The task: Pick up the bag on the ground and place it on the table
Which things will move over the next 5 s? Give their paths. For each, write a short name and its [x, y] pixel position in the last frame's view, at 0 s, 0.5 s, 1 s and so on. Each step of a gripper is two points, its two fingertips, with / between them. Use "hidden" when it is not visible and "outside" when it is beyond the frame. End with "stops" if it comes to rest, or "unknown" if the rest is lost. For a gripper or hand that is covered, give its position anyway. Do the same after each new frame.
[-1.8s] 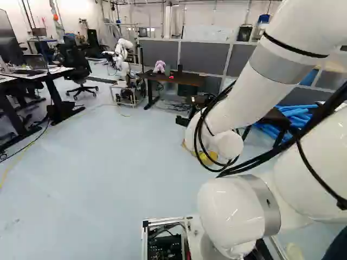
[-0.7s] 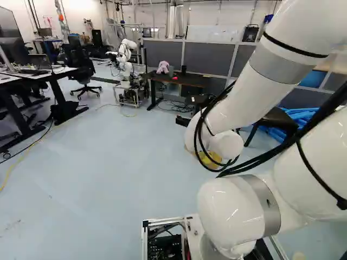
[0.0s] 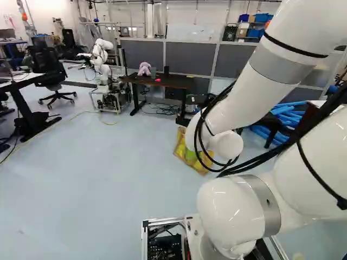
yellow and green jute tote bag: [194, 151] [185, 157] [177, 163] [172, 171] [171, 177] [170, 180] stops
black gripper with orange fingertips: [178, 120]/[209, 126] [178, 120]/[209, 126] [178, 120]/[209, 126] [178, 120]/[209, 126] [178, 120]/[209, 126] [178, 120]/[209, 126] [177, 120]/[206, 125] [175, 121]/[201, 126] [171, 125]/[195, 128] [169, 129]/[190, 131] [167, 134]/[186, 134]

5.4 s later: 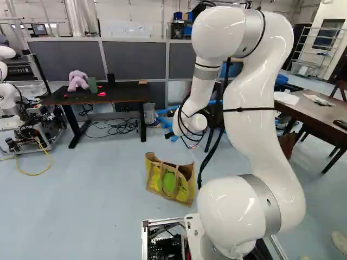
black gripper with orange fingertips: [166, 136]/[183, 135] [165, 140]/[181, 137] [164, 143]/[178, 140] [163, 148]/[176, 143] [162, 152]/[173, 147] [162, 157]/[171, 152] [163, 163]/[170, 158] [165, 168]/[171, 162] [167, 170]/[171, 165] [168, 171]/[171, 167] [169, 173]/[171, 170]

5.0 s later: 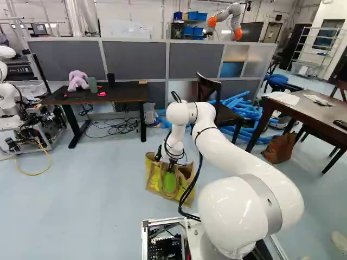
yellow and green jute tote bag: [170, 180] [171, 179] [171, 178] [172, 176] [171, 174] [172, 174] [172, 175] [173, 176] [174, 177] [175, 175] [174, 172]
black gripper with orange fingertips: [169, 173]/[171, 170] [170, 171]/[172, 168] [170, 168]/[172, 167] [170, 167]/[171, 165] [169, 165]/[171, 163] [168, 164]/[170, 162] [168, 164]/[170, 162] [168, 164]/[170, 162] [168, 164]/[170, 162] [169, 162]/[171, 160] [169, 158]/[171, 157]

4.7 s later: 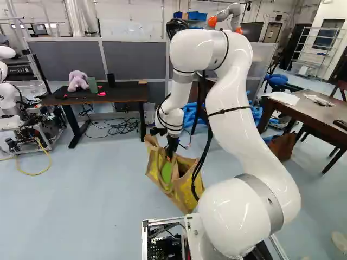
yellow and green jute tote bag: [175, 174] [174, 171] [174, 169] [175, 166] [175, 164] [175, 162] [176, 156] [177, 150] [179, 145] [182, 141] [186, 137]
black gripper with orange fingertips: [169, 161]/[171, 159] [169, 157]/[171, 155] [169, 154]/[171, 153] [169, 152]/[171, 150] [170, 149]/[172, 147] [170, 146]/[172, 144] [170, 141]/[173, 140] [171, 135]/[173, 134] [174, 131]/[176, 130] [177, 127]/[179, 125] [180, 122]/[182, 121]

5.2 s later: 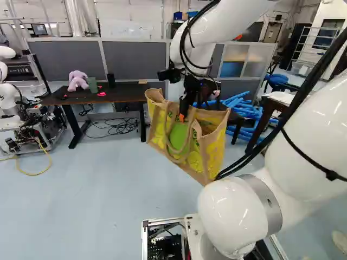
yellow and green jute tote bag: [187, 135] [191, 131] [195, 126] [198, 121] stops
black gripper with orange fingertips: [181, 121]/[183, 119] [185, 116]/[187, 114] [188, 110]/[190, 108] [190, 104]/[193, 103] stops

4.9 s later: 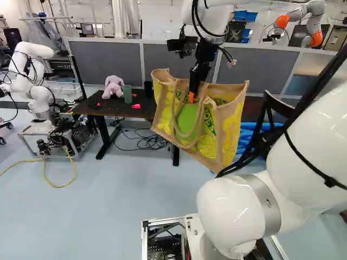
yellow and green jute tote bag: [198, 119] [198, 119] [198, 119] [198, 119] [198, 120] [198, 120] [196, 118] [193, 115] [189, 111] stops
black gripper with orange fingertips: [191, 102]/[193, 101] [191, 102]/[193, 101] [191, 102]/[193, 101] [191, 102]/[193, 101] [191, 102]/[193, 101] [191, 102]/[193, 101] [189, 101]/[191, 99] [187, 98]/[189, 97] [183, 95]/[185, 94] [181, 93]/[184, 92] [180, 92]/[183, 91]

